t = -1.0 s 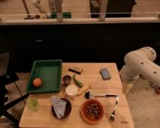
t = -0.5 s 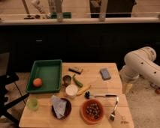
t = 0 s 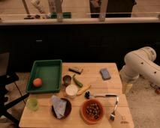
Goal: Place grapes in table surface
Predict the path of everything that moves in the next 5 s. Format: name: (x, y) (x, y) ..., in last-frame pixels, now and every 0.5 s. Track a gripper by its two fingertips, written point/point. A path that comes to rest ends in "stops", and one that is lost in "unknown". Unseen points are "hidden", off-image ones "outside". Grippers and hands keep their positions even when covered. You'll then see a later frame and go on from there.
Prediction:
robot's right gripper: (124, 93)/(119, 75) (124, 93)/(119, 75) (124, 93)/(119, 75) (124, 93)/(119, 75) (124, 93)/(119, 75) (125, 96)/(118, 78) (123, 99)/(113, 81) (122, 102)/(110, 84) (119, 105)/(105, 87) (116, 106)/(102, 90) (113, 108)/(98, 93)

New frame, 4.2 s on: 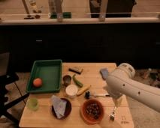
robot's right gripper: (117, 105)/(103, 88) (114, 107)/(99, 91) (112, 109)/(97, 93) (109, 110)/(93, 96) (106, 110)/(90, 97) (105, 111)/(89, 98) (105, 111)/(88, 100) (103, 112)/(87, 101) (102, 112)/(86, 102) (102, 112)/(85, 103) (101, 112)/(84, 104)

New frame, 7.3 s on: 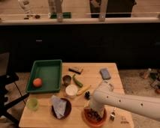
bunch of dark grapes: (94, 114) (94, 114) (94, 114) (94, 114) (94, 114) (94, 114) (94, 113) (94, 112) (94, 111) (94, 110) (94, 109)
orange bowl: (94, 115) (95, 115) (95, 116) (95, 115) (95, 115) (95, 115) (95, 115) (94, 114) (94, 113) (94, 113) (94, 112)
robot's right gripper: (101, 116)/(83, 108) (99, 115)/(82, 107) (99, 115)/(83, 108) (99, 115)/(84, 108) (100, 115)/(85, 108) (100, 115)/(86, 108) (101, 115)/(86, 108) (101, 115)/(86, 109) (98, 115)/(90, 111) (94, 110)/(93, 109) (95, 106)/(93, 105)

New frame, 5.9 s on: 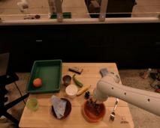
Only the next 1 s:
bunch of dark grapes: (94, 107) (94, 105) (96, 103)
orange bowl: (94, 111) (95, 108) (94, 106)
robot's right gripper: (96, 102)/(93, 101) (96, 99)/(95, 98) (97, 97)/(95, 96)

